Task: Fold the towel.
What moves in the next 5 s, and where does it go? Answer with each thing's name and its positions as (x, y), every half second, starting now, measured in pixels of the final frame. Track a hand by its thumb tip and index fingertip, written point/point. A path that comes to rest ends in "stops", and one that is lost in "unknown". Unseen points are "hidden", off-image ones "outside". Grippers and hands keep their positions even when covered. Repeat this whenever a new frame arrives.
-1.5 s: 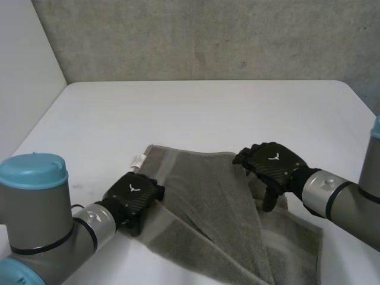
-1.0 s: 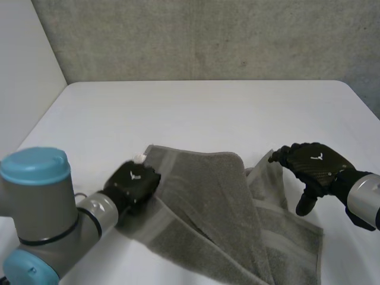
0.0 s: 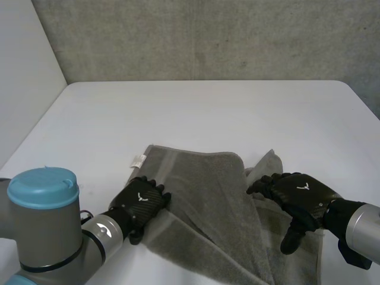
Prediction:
gray towel: (221, 217) (215, 214) (209, 211) (202, 201) (210, 191) (215, 127) (200, 77) (202, 165) (203, 167) (201, 165) (201, 163)
left hand: (134, 242)/(167, 200) (129, 204)/(151, 172) (123, 167)/(135, 143) (114, 156)/(124, 135) (108, 163)/(120, 140) (97, 106)/(110, 90) (98, 59)/(109, 52) (110, 171)/(117, 155) (105, 171)/(112, 154) stops
right hand: (286, 251)/(248, 192) (287, 266)/(242, 213) (287, 282)/(235, 234) (263, 256)/(233, 230) (280, 210)/(255, 189) (306, 124)/(283, 107) (294, 78)/(275, 57) (285, 189)/(255, 159) (305, 204)/(281, 169) (299, 205)/(277, 172) (300, 182)/(284, 168)

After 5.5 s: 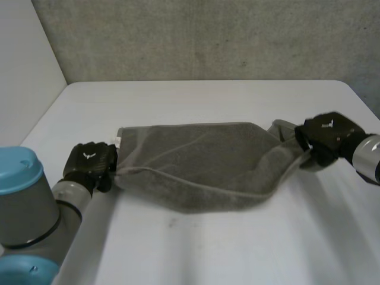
gray towel: (208, 164) (199, 172) (199, 172) (199, 172) (199, 171) (199, 170) (197, 154) (195, 136) (212, 161) (217, 166) (213, 161)
left hand: (104, 189)/(113, 170) (104, 192)/(126, 142) (107, 191)/(123, 166) (106, 186)/(118, 174) (99, 151)/(110, 138) (92, 116)/(102, 101) (94, 127)/(104, 113) (99, 150)/(107, 137) (91, 171)/(106, 153) (101, 153)/(113, 137) (109, 134)/(119, 108)
right hand: (318, 163)/(304, 148) (315, 195)/(295, 179) (312, 204)/(289, 187) (318, 197)/(299, 180) (318, 158)/(298, 143) (318, 119)/(298, 105) (310, 130)/(292, 117) (299, 153)/(285, 141) (343, 181)/(317, 165) (330, 162)/(308, 146) (312, 128)/(297, 102)

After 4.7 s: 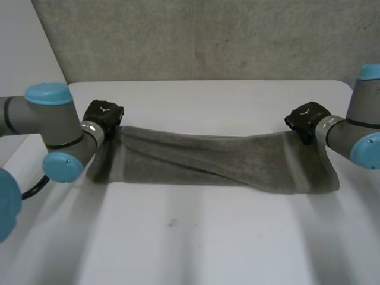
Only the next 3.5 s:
gray towel: (214, 160) (213, 161) (213, 161) (224, 163) (241, 165) (235, 167) (216, 168) (215, 167)
left hand: (110, 136)/(118, 123) (108, 133)/(119, 98) (106, 154)/(120, 105) (106, 172)/(119, 118) (107, 175)/(118, 120) (107, 176)/(119, 120) (124, 177)/(138, 120) (163, 175)/(182, 116)
right hand: (307, 142)/(291, 126) (316, 119)/(301, 86) (323, 157)/(301, 114) (344, 182)/(323, 151) (329, 153)/(313, 134) (247, 138)/(227, 114) (223, 172)/(201, 144) (283, 185)/(266, 165)

